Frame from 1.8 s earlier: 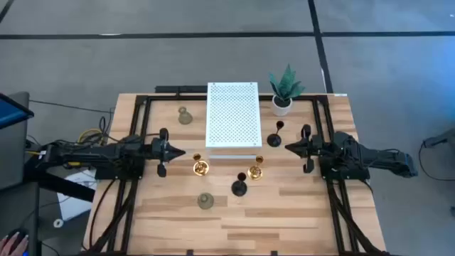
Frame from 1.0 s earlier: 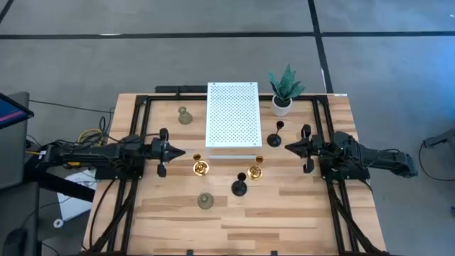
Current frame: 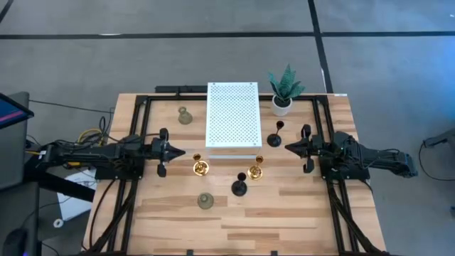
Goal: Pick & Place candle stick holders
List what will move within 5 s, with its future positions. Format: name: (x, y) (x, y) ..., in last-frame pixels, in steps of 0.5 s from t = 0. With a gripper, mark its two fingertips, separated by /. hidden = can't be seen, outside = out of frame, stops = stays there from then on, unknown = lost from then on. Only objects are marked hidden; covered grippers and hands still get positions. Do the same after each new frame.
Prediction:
robot's left gripper: (186, 152)/(186, 153) (186, 152)/(186, 153) (186, 152)/(186, 153) (186, 152)/(186, 153) (186, 152)/(186, 152) (186, 151)/(186, 151) (184, 147)/(184, 147) (184, 144)/(184, 144) (192, 139)/(192, 139) stops
robot's right gripper: (285, 147)/(285, 147) (285, 147)/(285, 147) (285, 147)/(285, 147) (285, 147)/(285, 147) (286, 144)/(286, 144) (286, 144)/(286, 144) (286, 143)/(286, 143) (291, 137)/(291, 137) (295, 132)/(295, 132) (287, 134)/(287, 134) (285, 133)/(285, 133)

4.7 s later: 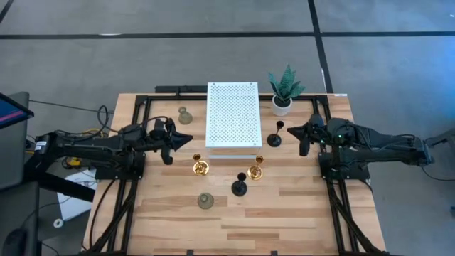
black candlestick holder: (275, 135) (275, 135) (275, 135) (275, 135) (275, 135) (275, 135) (277, 134) (277, 125) (272, 108) (255, 93) (245, 84)
robot's right gripper: (287, 129)/(287, 129) (284, 135)/(284, 135) (284, 137)/(284, 137) (281, 141)/(284, 138) (273, 136)/(281, 129) (270, 133)/(277, 127) (273, 131)/(274, 131) (275, 122)/(275, 122) (270, 101)/(270, 101) (248, 87)/(248, 87) (242, 80)/(242, 80)

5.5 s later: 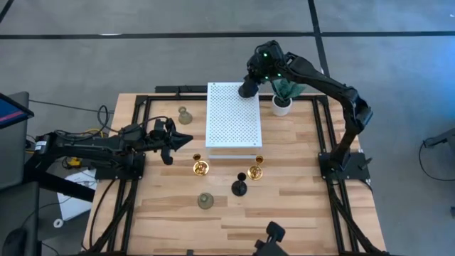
robot's right gripper: (244, 78)/(244, 78) (244, 82)/(244, 82) (242, 84)/(242, 84) (238, 88)/(238, 88) (238, 85)/(238, 85) (241, 84)/(241, 84) (240, 88)/(243, 84) (238, 93)/(244, 84) (245, 89)/(251, 79) (264, 91)/(270, 80) (282, 106)/(285, 99)

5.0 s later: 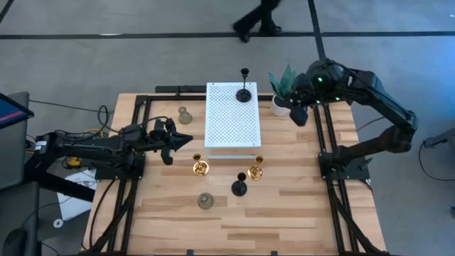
robot's right gripper: (282, 106)/(285, 99) (283, 110)/(283, 110) (283, 112)/(283, 112) (273, 126)/(273, 126) (269, 136)/(269, 136) (269, 136)/(269, 136) (271, 147)/(271, 147) (269, 171)/(269, 171) (272, 178)/(272, 178) (268, 181)/(268, 181) (261, 180)/(263, 176)

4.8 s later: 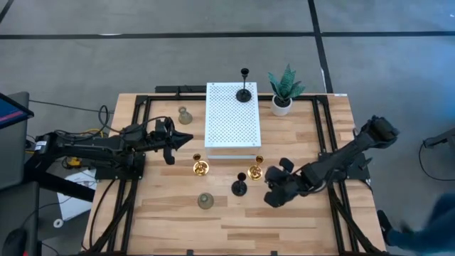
gold candlestick holder: (256, 169) (256, 169) (256, 169) (257, 169) (261, 167) (269, 161) (257, 133) (246, 111) (244, 105) stops
robot's right gripper: (264, 182)/(265, 181) (257, 178)/(262, 169) (251, 169)/(258, 158) (253, 165)/(256, 161) (259, 173)/(259, 172) (268, 158)/(268, 158) (254, 119)/(254, 119) (244, 105)/(244, 105) (240, 99)/(240, 99) (242, 97)/(242, 97) (244, 100)/(244, 100)

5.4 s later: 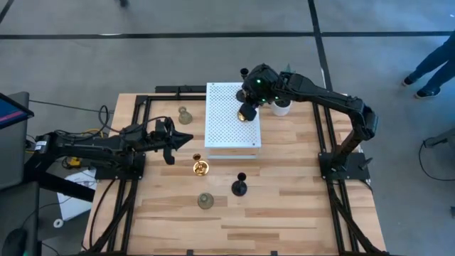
robot's right gripper: (241, 100)/(242, 100) (239, 102)/(239, 102) (241, 103)/(241, 102) (242, 107)/(245, 103) (241, 109)/(244, 102) (241, 102)/(245, 94) (259, 106)/(260, 102) (256, 112)/(257, 109) (247, 109)/(249, 104) (240, 104)/(246, 96) (239, 99)/(243, 93)

